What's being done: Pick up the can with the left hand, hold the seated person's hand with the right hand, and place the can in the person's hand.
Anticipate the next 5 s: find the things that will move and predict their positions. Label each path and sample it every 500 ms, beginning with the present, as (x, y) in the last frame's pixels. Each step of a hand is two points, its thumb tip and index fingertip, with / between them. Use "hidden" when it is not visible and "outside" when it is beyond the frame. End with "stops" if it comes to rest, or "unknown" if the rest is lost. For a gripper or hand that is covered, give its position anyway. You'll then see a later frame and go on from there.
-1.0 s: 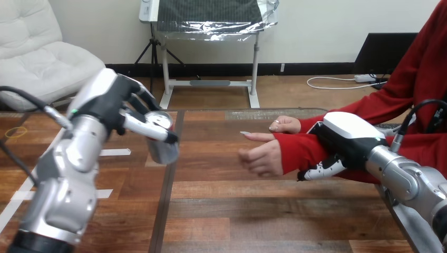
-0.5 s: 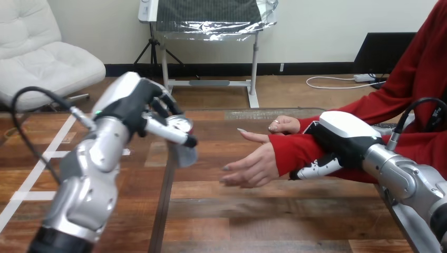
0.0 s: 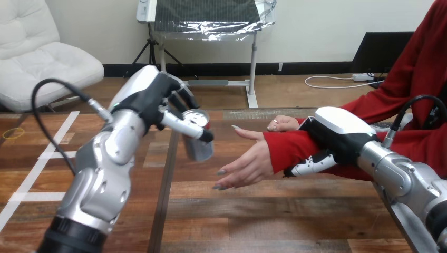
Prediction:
silver and red can: (198, 136) (209, 136) (219, 137) (230, 138) (232, 136) (235, 134) (236, 132) (235, 128) stops
left robot hand: (211, 138)/(198, 108) (222, 140)/(209, 110) (233, 141)/(221, 113) (244, 143)/(233, 115) (247, 141)/(235, 112) (250, 139)/(238, 110) (256, 131)/(241, 104) (264, 114)/(245, 91) (269, 100)/(245, 80) (262, 94)/(232, 73) (253, 89)/(221, 69)
right robot hand: (285, 173)/(295, 137) (281, 172)/(293, 137) (278, 172)/(291, 136) (275, 171)/(288, 136) (276, 170)/(290, 135) (277, 170)/(292, 134) (278, 168)/(293, 133) (277, 166)/(292, 131) stops
human hand on the left: (233, 126)/(218, 173) (233, 129)/(217, 168) (233, 132)/(217, 163) (234, 134)/(216, 159) (237, 133)/(219, 156) (239, 131)/(222, 153) (241, 128)/(224, 150) (242, 122)/(224, 145) (242, 118)/(224, 140) stops

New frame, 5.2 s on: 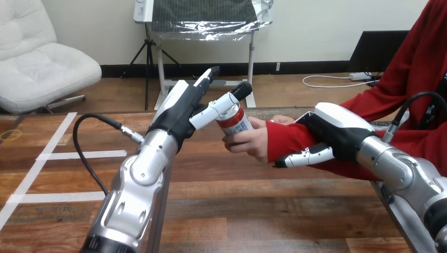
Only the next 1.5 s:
silver and red can: (235, 125) (235, 128) (240, 142) (245, 158)
left robot hand: (249, 87)/(217, 68) (246, 92)/(215, 69) (239, 109)/(215, 85) (231, 129)/(215, 104)
right robot hand: (275, 164)/(291, 130) (269, 164)/(284, 129) (268, 165)/(280, 129) (269, 166)/(276, 129)
human hand on the left: (243, 118)/(224, 139) (244, 120)/(224, 141) (249, 134)/(229, 155) (254, 150)/(235, 173)

